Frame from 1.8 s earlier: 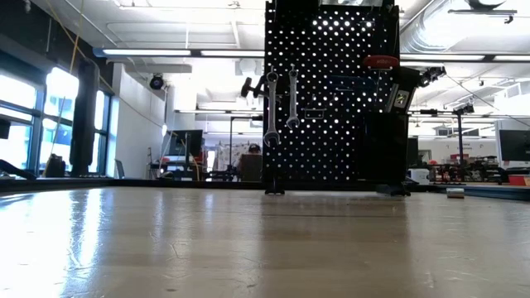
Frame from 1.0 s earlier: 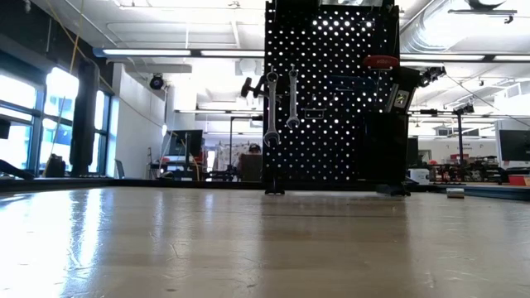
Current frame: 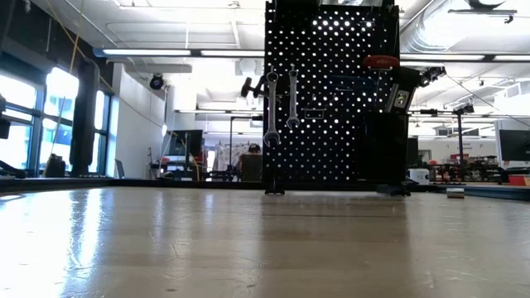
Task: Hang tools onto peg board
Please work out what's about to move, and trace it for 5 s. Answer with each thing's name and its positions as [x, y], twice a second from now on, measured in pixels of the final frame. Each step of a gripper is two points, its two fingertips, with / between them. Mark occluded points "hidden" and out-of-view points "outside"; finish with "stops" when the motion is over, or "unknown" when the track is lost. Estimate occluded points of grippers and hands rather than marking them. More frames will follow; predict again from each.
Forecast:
robot's left gripper: outside outside outside outside outside [250, 25]/[230, 17] [248, 44]/[227, 37] [238, 80]/[215, 77] [245, 84]/[222, 82] [254, 75]/[232, 71] [264, 66]/[245, 60]
robot's right gripper: outside outside outside/[393, 1] [488, 101]/[489, 94] outside outside outside [528, 197]/outside outside outside outside

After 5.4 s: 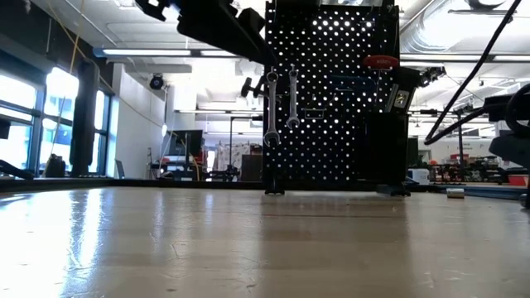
blue-handled tool: hidden [508, 195] [466, 157] [410, 63] hidden hidden hidden hidden hidden hidden hidden
robot's left gripper: [273, 63]/[257, 57] [272, 64]/[256, 57] [279, 56]/[265, 48] [316, 4]/outside outside outside outside outside outside outside outside
robot's right gripper: outside [525, 215]/outside [472, 185]/[477, 186] [400, 69]/[403, 75] outside outside outside outside outside outside outside

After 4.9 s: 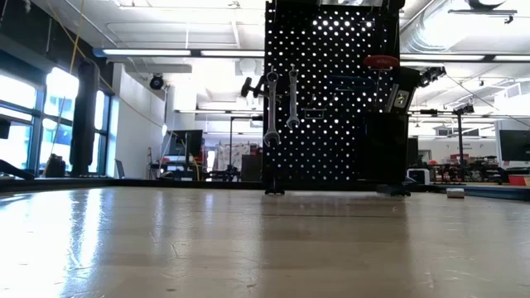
robot's left gripper: outside outside outside outside outside outside outside outside [247, 14]/[238, 10] [250, 56]/[235, 50] [254, 75]/[239, 68]
robot's right gripper: outside outside outside outside outside outside outside/[376, 12] [377, 35]/[383, 47] [380, 105]/[389, 110] [417, 162]/[431, 163] [433, 181]/[450, 181]

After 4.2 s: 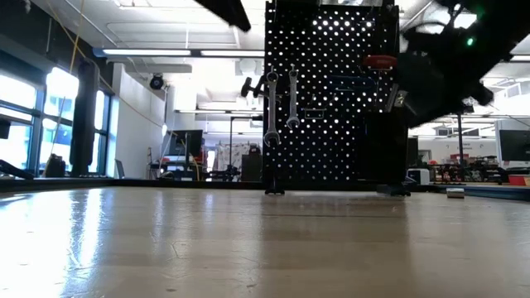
silver metal socket: [455, 193] [455, 193] [455, 193] [455, 193] [455, 193] [451, 193] [445, 193] hidden hidden hidden hidden
robot's left gripper: [249, 31]/[237, 25] [252, 67]/[237, 62] [255, 73]/[239, 67] [261, 65]/[244, 58] [261, 64]/[245, 58] [261, 64]/[244, 57] [259, 65]/[243, 57] [253, 71]/[236, 63] [248, 74]/[231, 65] [258, 52]/[242, 40] [270, 35]/[256, 20]
robot's right gripper: [393, 130]/[404, 132] [423, 170]/[438, 171] [436, 184]/[453, 184] [441, 187]/[463, 188] [439, 197]/[461, 197] [441, 206]/[455, 204] [434, 206]/[445, 205] [390, 175]/[400, 176] [342, 76]/[350, 79] outside outside

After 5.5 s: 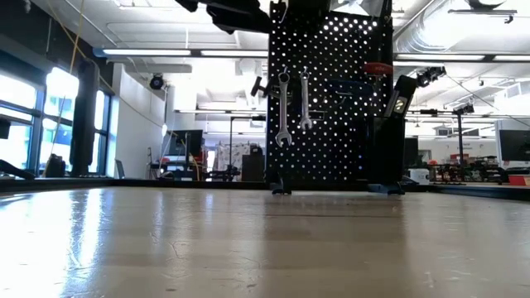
robot's left gripper: [272, 28]/[258, 11] [271, 29]/[258, 11] [272, 31]/[259, 15] [243, 8]/outside [187, 19]/[179, 8] [168, 28]/[159, 15] [159, 40]/[151, 28] [159, 39]/[151, 26] [160, 44]/[156, 34] [161, 54]/[160, 44] [163, 55]/[162, 45]
robot's right gripper: outside outside/[306, 0] outside/[307, 0] outside outside outside outside [449, 58]/[447, 73] [440, 54]/[441, 62] [445, 45]/[443, 55] [471, 11]/[462, 39]

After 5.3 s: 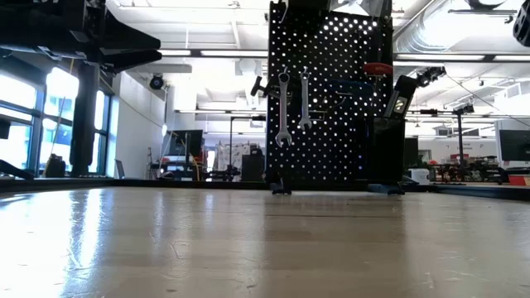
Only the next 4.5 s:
robot's left gripper: [163, 55]/[161, 45] [163, 53]/[161, 43] [163, 53]/[161, 43] [163, 54]/[161, 44] [160, 49]/[159, 38] [144, 49]/[141, 38] [137, 62]/[129, 54] stops
robot's right gripper: outside outside outside outside outside outside [508, 7]/[476, 22] [511, 17]/[479, 29] stops

